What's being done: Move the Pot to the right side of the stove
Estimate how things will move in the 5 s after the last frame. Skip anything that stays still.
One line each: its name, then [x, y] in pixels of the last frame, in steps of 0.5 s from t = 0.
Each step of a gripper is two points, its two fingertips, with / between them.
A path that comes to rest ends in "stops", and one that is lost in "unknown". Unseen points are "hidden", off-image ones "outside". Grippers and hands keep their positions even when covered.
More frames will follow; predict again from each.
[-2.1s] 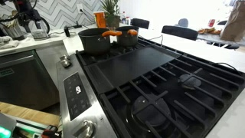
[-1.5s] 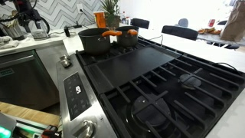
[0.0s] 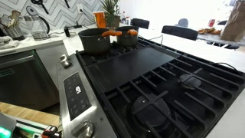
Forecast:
gripper: [69, 8]/[49, 14] [77, 17]/[56, 20] [78, 17]/[57, 20] [87, 12]/[67, 16] [101, 20]/[84, 23] [109, 27]/[94, 31] [109, 26]/[94, 30] [107, 32]/[95, 36] [107, 37]/[97, 40] [107, 38]/[103, 40] [106, 37]/[102, 38]

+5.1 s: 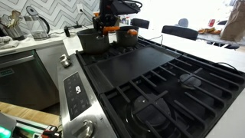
large pot with orange handle: [96, 40] [92, 38] [89, 35] [93, 34] [103, 35] [113, 38] [122, 38] [137, 41] [159, 47] [182, 53] [199, 57]
gripper: [105, 36]/[101, 37] [102, 33]/[97, 34] [100, 30]/[95, 30] [104, 29]/[98, 30] [113, 35]/[105, 36] [122, 40]/[114, 39] [127, 36]/[118, 35] [142, 39]/[132, 37] [166, 42]/[156, 39] [187, 45]/[176, 42] [192, 50]/[181, 47]

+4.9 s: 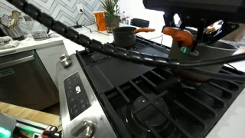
large pot with orange handle: [199, 57] [198, 56] [189, 55] [192, 57] [203, 62] [203, 63] [198, 61] stops
gripper: [192, 51]/[180, 47] [190, 49]/[179, 46] [177, 53]/[168, 51] [176, 59]/[167, 56] [182, 67]/[173, 62] [184, 63]/[174, 59] [182, 60]/[172, 57] [188, 57]/[165, 50] [201, 34]/[167, 34] [162, 15]/[138, 21] [125, 24]/[106, 27]

